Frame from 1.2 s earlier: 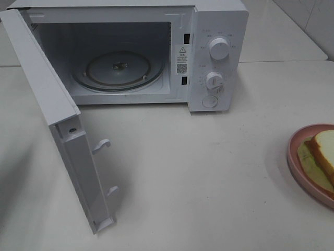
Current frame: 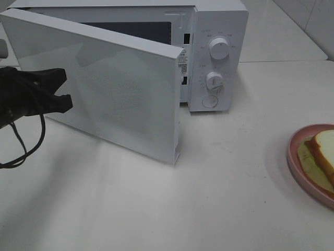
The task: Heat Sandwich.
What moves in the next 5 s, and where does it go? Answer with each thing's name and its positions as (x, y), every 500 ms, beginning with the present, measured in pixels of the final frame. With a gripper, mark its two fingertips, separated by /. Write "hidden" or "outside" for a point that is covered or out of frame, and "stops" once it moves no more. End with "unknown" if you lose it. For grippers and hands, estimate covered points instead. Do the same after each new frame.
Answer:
white microwave door: (98, 86) (105, 70) (105, 66) (105, 64) stops
black robot gripper: (65, 75)/(70, 102) (95, 67)/(107, 90) (124, 57)/(141, 77) (151, 56)/(168, 74) (164, 55)/(182, 72) (156, 68)/(175, 82) (144, 111)/(164, 117) (101, 157)/(134, 166) (29, 166)/(84, 183) outside outside

